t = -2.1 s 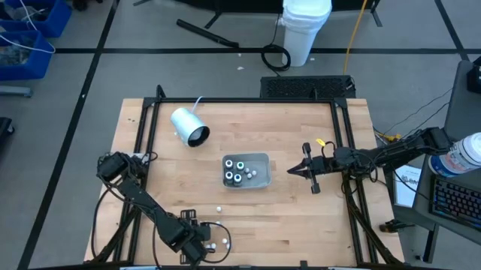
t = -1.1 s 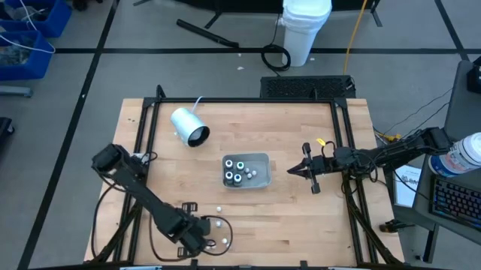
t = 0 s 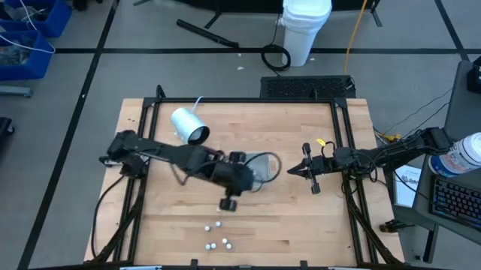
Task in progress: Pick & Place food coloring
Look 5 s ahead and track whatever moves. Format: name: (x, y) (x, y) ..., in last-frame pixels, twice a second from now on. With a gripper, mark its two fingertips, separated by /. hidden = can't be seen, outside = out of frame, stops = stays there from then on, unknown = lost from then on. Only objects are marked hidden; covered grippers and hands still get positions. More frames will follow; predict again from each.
robot's left gripper: (249, 183)/(248, 187) (259, 169)/(259, 173) (262, 166)/(261, 170) (262, 172)/(261, 176) (260, 175)/(259, 178) (258, 176)/(257, 180) (258, 176)/(256, 180) (258, 174)/(256, 181) (255, 172)/(253, 181) (233, 208)/(231, 211) (213, 186)/(213, 186)

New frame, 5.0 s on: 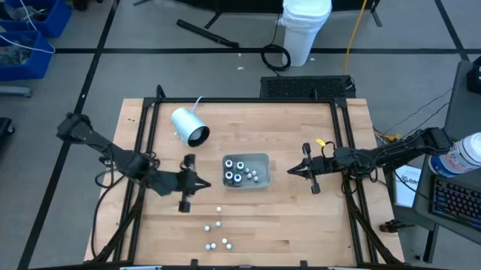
robot's left gripper: (213, 186)/(213, 186) (211, 171)/(211, 171) (198, 172)/(198, 172) (195, 173)/(194, 175) stops
robot's right gripper: (287, 171)/(287, 171) (287, 171)/(287, 171) (287, 171)/(287, 171) (287, 170)/(287, 170) (286, 167)/(286, 167) (286, 167)/(286, 167) (286, 167)/(286, 167) (286, 171)/(286, 171) (264, 188)/(264, 188) (227, 203)/(227, 203) (218, 216)/(215, 210)

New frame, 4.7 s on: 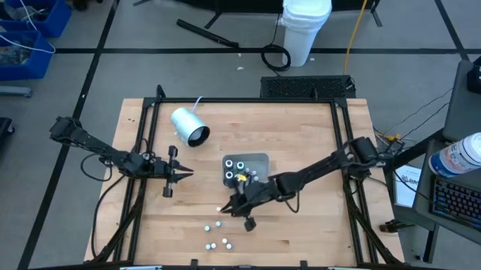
robot's left gripper: (194, 171)/(194, 174) (194, 172)/(194, 174) (194, 172)/(194, 174) (195, 172)/(194, 175) (194, 172)/(194, 175) (194, 170)/(194, 173) (198, 178)/(198, 181) (207, 204)/(207, 205) (212, 230)/(213, 242) (208, 223)/(209, 238) (208, 221)/(210, 236)
robot's right gripper: (221, 211)/(221, 210) (217, 218)/(213, 210) (214, 215)/(210, 206) (224, 231)/(220, 223) (229, 246)/(226, 237) (254, 222)/(254, 221) (286, 174)/(286, 174) (292, 164)/(292, 164) (294, 170)/(294, 170) stops

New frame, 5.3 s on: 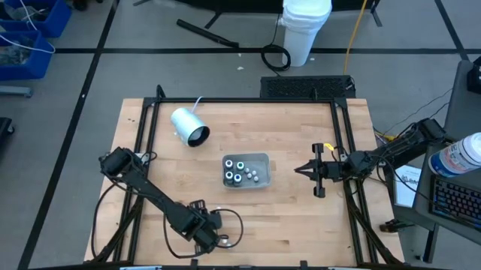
robot's left gripper: (206, 220)/(208, 235) (207, 220)/(208, 234) (208, 219)/(209, 233) (209, 223)/(210, 232) (208, 225)/(209, 234) (208, 225)/(208, 235) (209, 226)/(209, 236) (209, 226)/(209, 235) (207, 229)/(207, 232) (204, 227)/(204, 231) (219, 210)/(218, 214)

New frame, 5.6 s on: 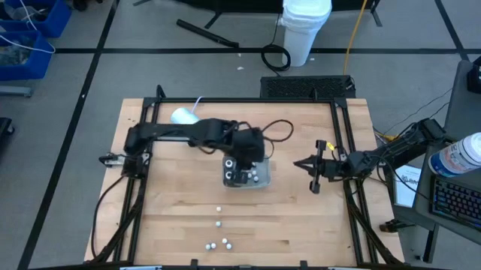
robot's left gripper: (255, 163)/(254, 167) (264, 165)/(263, 169) (266, 164)/(265, 168) (258, 161)/(257, 165) (258, 162)/(257, 165) (258, 162)/(257, 165) (257, 162)/(257, 166) (257, 160)/(257, 163) (257, 160)/(258, 163) (257, 164)/(257, 167) (257, 164)/(257, 167)

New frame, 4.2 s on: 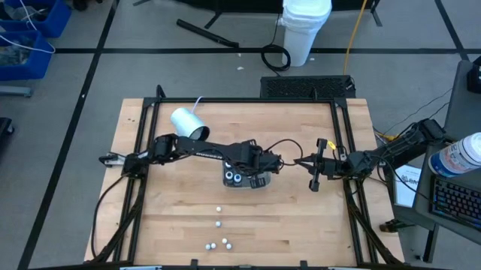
robot's left gripper: (257, 161)/(258, 164) (257, 164)/(257, 167) (256, 164)/(256, 168) (253, 163)/(254, 167) (250, 165)/(251, 168) (255, 163)/(255, 170) (231, 170)/(232, 181) (198, 197)/(198, 197) (201, 213)/(201, 213) (205, 213)/(205, 213) (206, 218)/(206, 219)
robot's right gripper: (294, 160)/(294, 160) (294, 160)/(294, 160) (294, 160)/(294, 160) (295, 154)/(295, 154) (295, 154)/(295, 154) (295, 154)/(295, 154) (295, 154)/(295, 154) (295, 155)/(295, 155) (294, 156)/(294, 156) (291, 160)/(291, 160) (292, 173)/(292, 173)

